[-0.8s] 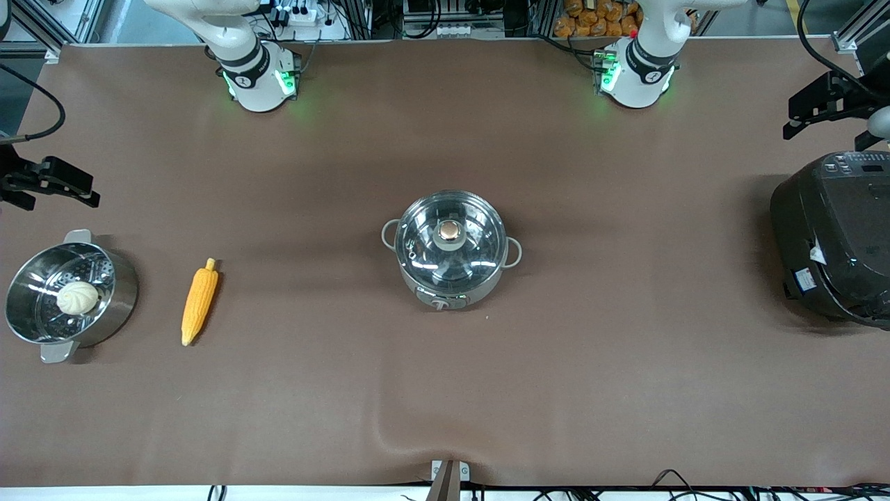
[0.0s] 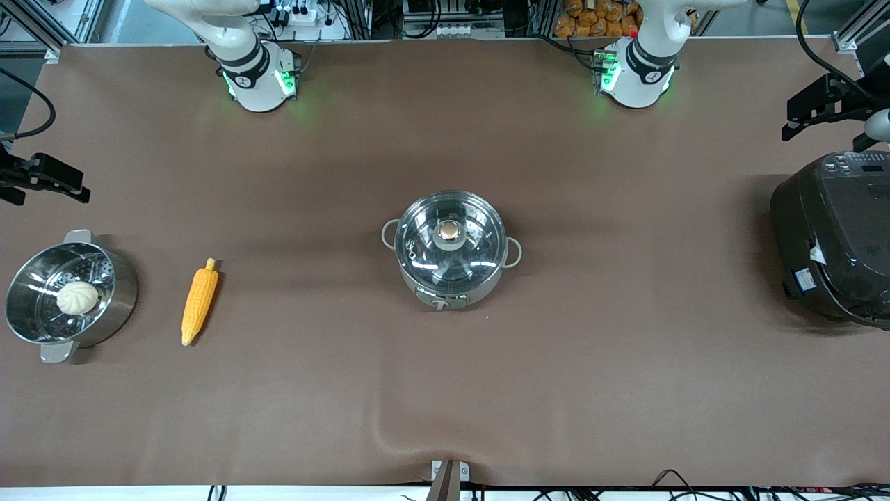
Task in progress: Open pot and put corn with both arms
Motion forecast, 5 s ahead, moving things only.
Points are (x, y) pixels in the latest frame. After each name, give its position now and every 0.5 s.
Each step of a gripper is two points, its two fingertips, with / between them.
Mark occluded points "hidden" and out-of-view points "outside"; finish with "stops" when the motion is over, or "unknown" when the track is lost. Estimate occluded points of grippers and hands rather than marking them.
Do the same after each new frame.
yellow corn cob: (199, 302) (199, 302) (199, 302) (199, 302) (199, 303) (200, 305) (210, 302) (225, 295) (253, 285) (330, 266) (406, 246)
glass pot lid with knob: (451, 238) (451, 238) (451, 238) (451, 238) (451, 238) (451, 238) (450, 239) (449, 240) (464, 245) (535, 266) (606, 287)
robot's left gripper: (786, 136)/(852, 146) (783, 139)/(849, 149) (764, 166)/(825, 176) (660, 199)/(716, 208) (500, 222)/(549, 225) (428, 241)/(471, 243) (426, 240)/(469, 243) (422, 236)/(461, 238) (432, 238)/(454, 238) (449, 220)/(473, 219) (588, 286)/(612, 276)
robot's right gripper: (26, 200)/(86, 197) (37, 203)/(95, 200) (76, 231)/(128, 228) (146, 270)/(190, 265) (170, 295)/(206, 296) (186, 294)/(217, 298) (196, 295)/(213, 296) (206, 288)/(222, 287) (238, 274)/(255, 273) (306, 244)/(323, 246) (411, 222)/(428, 223)

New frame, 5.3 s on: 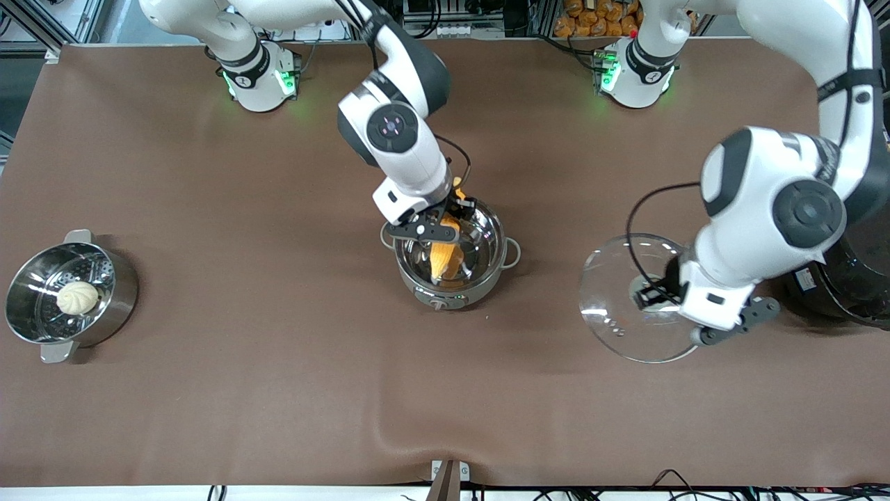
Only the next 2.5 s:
glass pot lid with knob: (642, 298) (634, 293) (626, 289) stops
robot's left gripper: (641, 303)/(663, 292) (645, 293)/(666, 285) (625, 286)/(644, 279) (617, 288)/(641, 280) (640, 286)/(680, 272) (693, 214)/(744, 210)
robot's right gripper: (442, 218)/(458, 220) (411, 230)/(448, 233) (301, 261)/(344, 262) (166, 267)/(217, 264) (66, 244)/(124, 244) (17, 224)/(77, 225)

